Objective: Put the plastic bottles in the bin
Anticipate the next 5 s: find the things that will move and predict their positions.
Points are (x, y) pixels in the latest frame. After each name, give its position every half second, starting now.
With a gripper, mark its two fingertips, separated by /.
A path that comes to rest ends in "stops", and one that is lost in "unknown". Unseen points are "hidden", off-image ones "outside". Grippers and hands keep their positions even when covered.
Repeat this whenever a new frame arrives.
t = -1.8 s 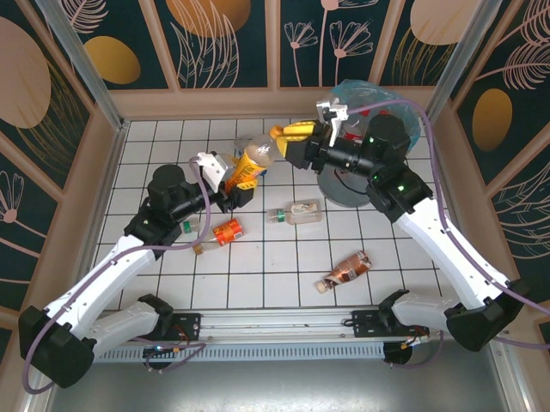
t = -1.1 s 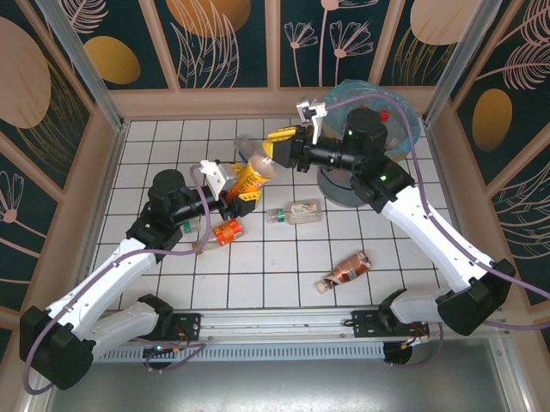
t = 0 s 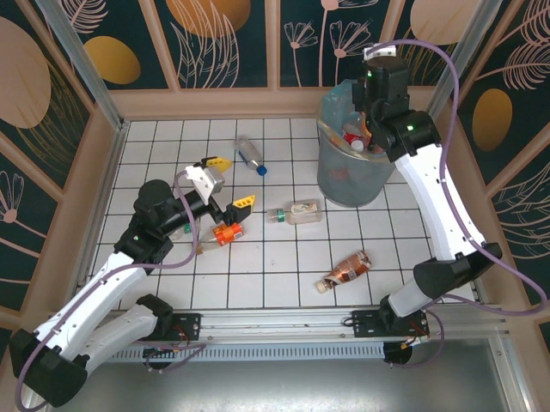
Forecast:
yellow-label bottle with orange cap: (369, 127) (376, 144) (380, 154) (380, 157) (380, 158) (379, 159) hidden hidden hidden hidden hidden
orange-label bottle: (219, 236) (219, 236) (219, 236) (219, 236) (219, 236) (219, 236) (219, 236) (219, 236) (220, 236) (225, 205) (258, 83)
robot's left gripper: (232, 164)/(254, 194) (235, 168)/(256, 197) (235, 170)/(256, 199) (235, 171)/(256, 199) (236, 171)/(257, 199) (235, 171)/(256, 199) (232, 183)/(252, 206) (217, 203)/(239, 222) (222, 221)/(239, 239) (228, 208)/(240, 220) (242, 56)/(261, 61)
robot's right gripper: (370, 80)/(382, 79) (383, 122)/(394, 122) (384, 134)/(394, 134) (379, 125)/(397, 126) (381, 133)/(386, 134) (379, 124)/(389, 126) (356, 122)/(369, 120) (329, 144)/(343, 138) (326, 143)/(342, 136) (332, 142)/(349, 135) (370, 131)/(387, 129)

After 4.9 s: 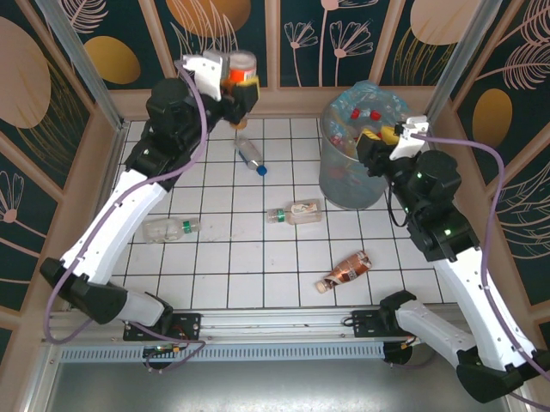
orange-label bottle: (241, 84) (328, 78) (364, 100) (365, 140) stops
brown coffee bottle: (345, 271) (345, 271) (345, 271) (345, 271) (345, 271) (345, 271) (345, 271) (345, 271) (347, 274) (351, 280) (353, 282)
robot's left gripper: (234, 72)/(253, 80) (334, 50)/(351, 56) (365, 76)/(381, 84) (357, 65)/(382, 75) (317, 48)/(348, 60) (228, 138)/(260, 150) (217, 195)/(243, 217) (228, 222)/(244, 253) (236, 228)/(249, 261) stops
robot's right gripper: (365, 131)/(381, 129) (385, 134)/(402, 133) (390, 140)/(408, 138) (387, 139)/(404, 138) (361, 150)/(375, 149) (315, 227)/(332, 224) (288, 235)/(301, 218) (327, 269)/(328, 252) (327, 286)/(326, 267) (330, 293)/(328, 276) (331, 291)/(330, 280)

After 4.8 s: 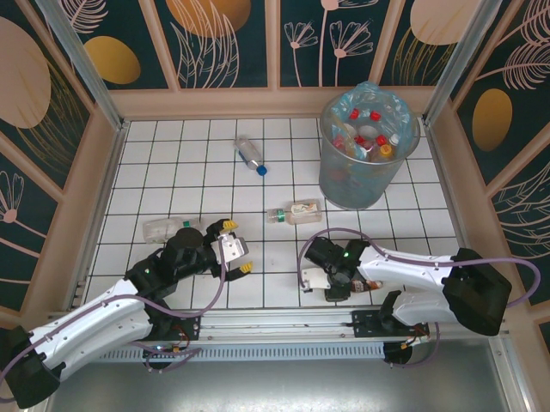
brown coffee bottle: (353, 283) (340, 262) hidden (391, 107) (381, 120) (370, 128) (368, 130) stops
robot's left gripper: (238, 228)/(250, 260) (232, 210)/(250, 242) (232, 144)/(262, 171) (243, 144)/(270, 170) (240, 154)/(267, 177) (239, 157)/(267, 181) (239, 158)/(266, 181) (220, 148)/(254, 161) (217, 154)/(251, 161) (203, 158)/(237, 160) (184, 173)/(216, 170)
robot's right gripper: (332, 294)/(330, 281) (314, 264)/(314, 253) (289, 169)/(297, 158) (371, 78)/(386, 74) (368, 100)/(380, 96) (361, 116)/(380, 110) (367, 99)/(387, 94) (362, 101)/(375, 100) (361, 115)/(371, 115) (378, 113)/(389, 113) (331, 105)/(346, 100)

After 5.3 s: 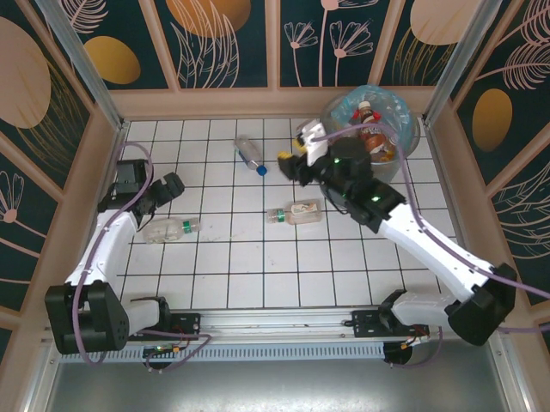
clear square bottle with cream label: (296, 213) (296, 213) (297, 214) (300, 215) (299, 199) (337, 147) (380, 124) (394, 131) stops
robot's left gripper: (149, 200)/(175, 184) (153, 204)/(177, 186) (155, 202)/(178, 185) (156, 201)/(179, 184) (154, 184)/(175, 170) (188, 130)/(210, 126) (259, 132)/(282, 138) (265, 137)/(289, 144) (261, 143)/(285, 150) (249, 145)/(275, 150) (249, 151)/(274, 155)
robot's right gripper: (280, 153)/(294, 143) (270, 212)/(280, 196) (268, 227)/(274, 209) (277, 221)/(281, 209) (271, 200)/(275, 190) (313, 107)/(326, 99) (378, 78)/(394, 75) (390, 97)/(404, 96) (386, 102)/(399, 101) stops

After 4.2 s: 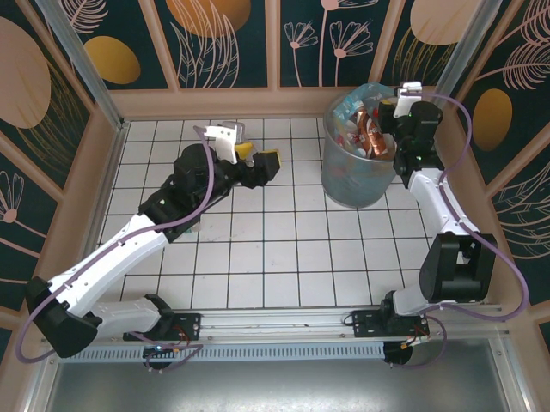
robot's left gripper: (252, 145)/(277, 151) (249, 148)/(275, 152) (243, 153)/(271, 156) (207, 156)/(241, 156) (204, 159)/(238, 158) (205, 164)/(239, 163) (188, 162)/(224, 158) (163, 170)/(198, 159) (191, 176)/(220, 167) (191, 183)/(220, 175) (189, 182)/(219, 174)
robot's right gripper: (387, 103)/(399, 102) (388, 104)/(400, 104) (382, 108)/(401, 107) (371, 86)/(388, 84) (390, 90)/(398, 90) (394, 99)/(402, 100) (365, 87)/(392, 87) (265, 108)/(288, 98) (256, 166)/(275, 160) (258, 168)/(270, 164) (257, 168)/(267, 165)

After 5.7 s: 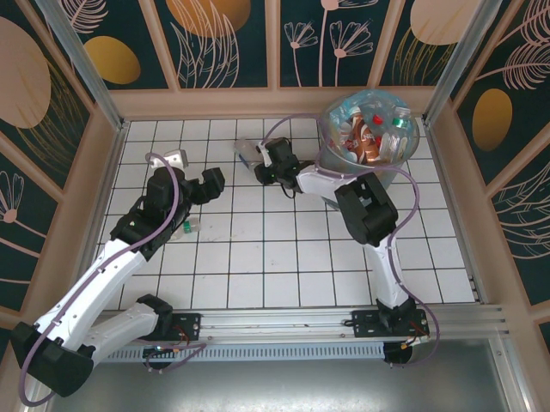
clear square bottle with cream label: (394, 137) (394, 137) (394, 137) hidden hidden (394, 137) hidden hidden hidden hidden (404, 146)
clear bottle with blue cap: (250, 158) (242, 141) (275, 103) (332, 92) (362, 113) (386, 132) (384, 142) (386, 149) (388, 149) (388, 148) hidden
robot's left gripper: (185, 179)/(216, 171) (176, 145)/(208, 137) (188, 126)/(218, 120) (240, 127)/(268, 129) (239, 133)/(267, 134) (237, 134)/(266, 135) (230, 138)/(259, 139) (227, 142)/(256, 144) (220, 146)/(251, 148) (203, 150)/(236, 149) (175, 159)/(210, 151)
robot's right gripper: (259, 171)/(265, 169) (252, 165)/(258, 162) (277, 133)/(284, 130) (364, 116)/(371, 116) (382, 142)/(397, 143) (384, 133)/(402, 135) (385, 98)/(392, 98) (389, 118)/(397, 119) (375, 105)/(397, 108) (371, 104)/(394, 107) (280, 111)/(303, 101)

